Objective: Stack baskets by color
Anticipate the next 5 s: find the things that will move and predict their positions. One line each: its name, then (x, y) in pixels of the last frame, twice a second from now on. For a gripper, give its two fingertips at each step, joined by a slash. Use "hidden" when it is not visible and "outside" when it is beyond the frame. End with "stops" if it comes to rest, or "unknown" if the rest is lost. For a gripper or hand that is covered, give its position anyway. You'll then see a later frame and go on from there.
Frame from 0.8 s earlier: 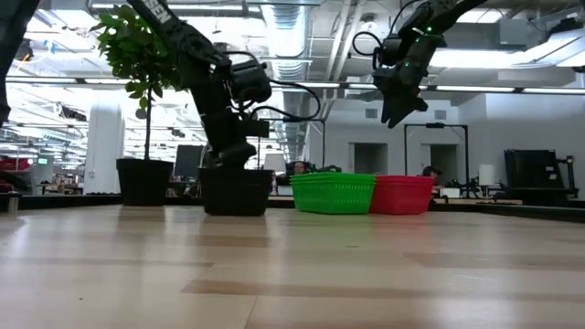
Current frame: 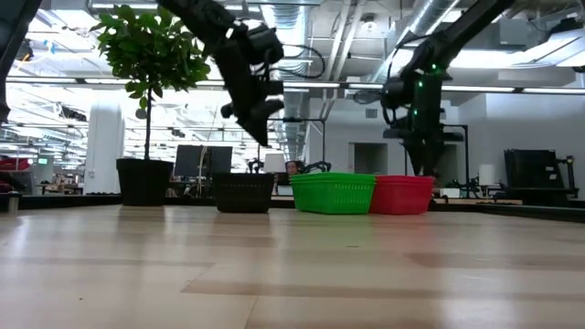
green plastic basket stack: (334, 193) (305, 193) (299, 193) stops
red plastic basket stack: (399, 195) (369, 194) (363, 194) stops
robot's left gripper: (264, 146)/(264, 146) (271, 111)/(271, 111) outside outside outside (144, 62)/(144, 62) (159, 92)/(159, 92) (159, 100)/(159, 100) stops
robot's right gripper: (413, 172)/(422, 172) (397, 186)/(406, 186) (378, 99)/(385, 104) outside outside/(473, 13) (469, 48)/(465, 59) (455, 82)/(451, 93) (451, 94)/(447, 103) stops

